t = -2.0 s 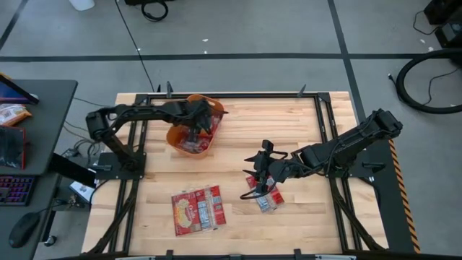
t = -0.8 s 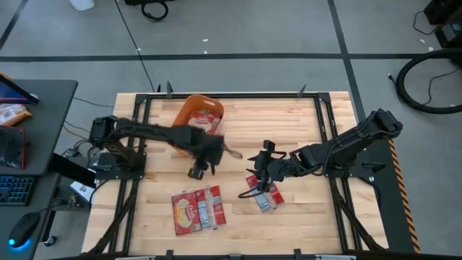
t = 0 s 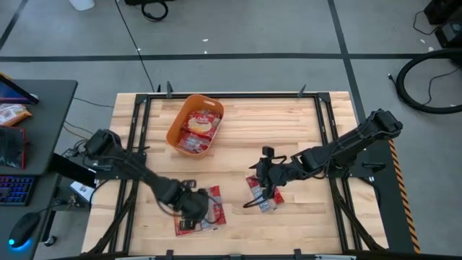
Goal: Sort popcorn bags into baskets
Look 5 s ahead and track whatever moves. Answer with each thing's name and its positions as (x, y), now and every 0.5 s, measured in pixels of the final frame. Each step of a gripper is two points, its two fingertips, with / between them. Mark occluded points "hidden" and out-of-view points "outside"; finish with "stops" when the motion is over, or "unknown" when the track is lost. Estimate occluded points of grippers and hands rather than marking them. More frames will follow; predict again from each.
red popcorn bag with yellow logo: (186, 213) (186, 213) (186, 213) (186, 213) (192, 203) (200, 188) (209, 173) (209, 146) (204, 119) (202, 121) (200, 122)
robot's left gripper: (196, 205)/(196, 212) (192, 228)/(193, 236) (189, 228)/(191, 237) (189, 227)/(191, 236) (189, 229)/(189, 231) (186, 223)/(186, 223) (204, 182)/(204, 182) (220, 138)/(220, 138) (203, 116)/(203, 116) (185, 126)/(185, 132) (217, 167)/(216, 175)
robot's right gripper: (249, 179)/(249, 169) (251, 184)/(251, 175) (251, 183)/(250, 173) (251, 183)/(251, 173) (251, 183)/(251, 174) (251, 184)/(251, 175) (251, 188)/(250, 178) (250, 188)/(250, 178) (251, 188)/(250, 178) (252, 190)/(251, 180) (257, 188)/(256, 179)

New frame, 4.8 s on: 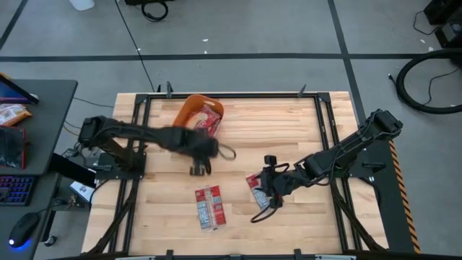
red and blue popcorn bag: (210, 207) (210, 207) (210, 207) (210, 207) (211, 205) (222, 182) (217, 141) (206, 123) (202, 122) stops
robot's left gripper: (209, 150)/(208, 158) (215, 193)/(212, 202) (215, 209)/(211, 217) (209, 207)/(207, 210) (211, 205)/(211, 205) (219, 185)/(219, 185) (211, 134)/(211, 134) (197, 117)/(197, 118) (217, 125)/(219, 132) (235, 152)/(235, 160) (220, 163)/(219, 170)
robot's right gripper: (255, 189)/(254, 180) (259, 187)/(258, 178) (256, 185)/(256, 176) (256, 186)/(256, 176) (258, 187)/(257, 177) (259, 187)/(258, 178) (258, 186)/(257, 176) (257, 185)/(256, 175) (261, 192)/(259, 182) (277, 194)/(276, 186) (261, 191)/(260, 183)

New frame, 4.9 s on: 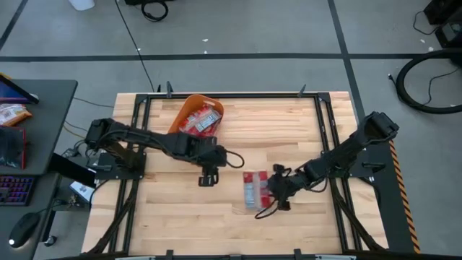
red and blue popcorn bag: (257, 190) (256, 190) (255, 189) (252, 189) (252, 189) (246, 182) (240, 174) (230, 163) (208, 141) (202, 133) (195, 125)
robot's left gripper: (219, 162)/(219, 169) (224, 169)/(224, 177) (209, 180)/(208, 187) (204, 181)/(202, 189) (207, 186)/(205, 194) (199, 183)/(198, 191) (202, 186)/(201, 194) (194, 176)/(193, 183) (187, 171)/(186, 178) (180, 165)/(178, 173) (180, 164)/(178, 171)
robot's right gripper: (268, 196)/(267, 187) (260, 194)/(258, 185) (261, 194)/(258, 187) (256, 192)/(251, 186) (256, 191)/(251, 185) (252, 187)/(249, 184) (247, 180)/(247, 180) (235, 164)/(235, 164) (211, 130)/(211, 130) (198, 113)/(198, 113) (196, 120)/(195, 117)

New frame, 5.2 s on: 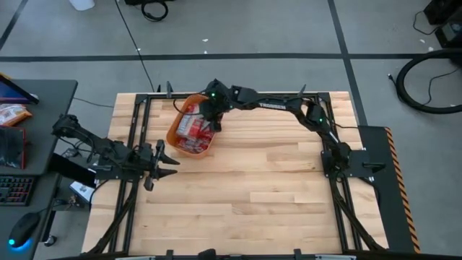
robot's right gripper: (199, 119)/(199, 114) (219, 122)/(218, 117) (243, 132)/(244, 128) (265, 135)/(267, 131) (277, 141)/(278, 137) (283, 143)/(283, 140) stops

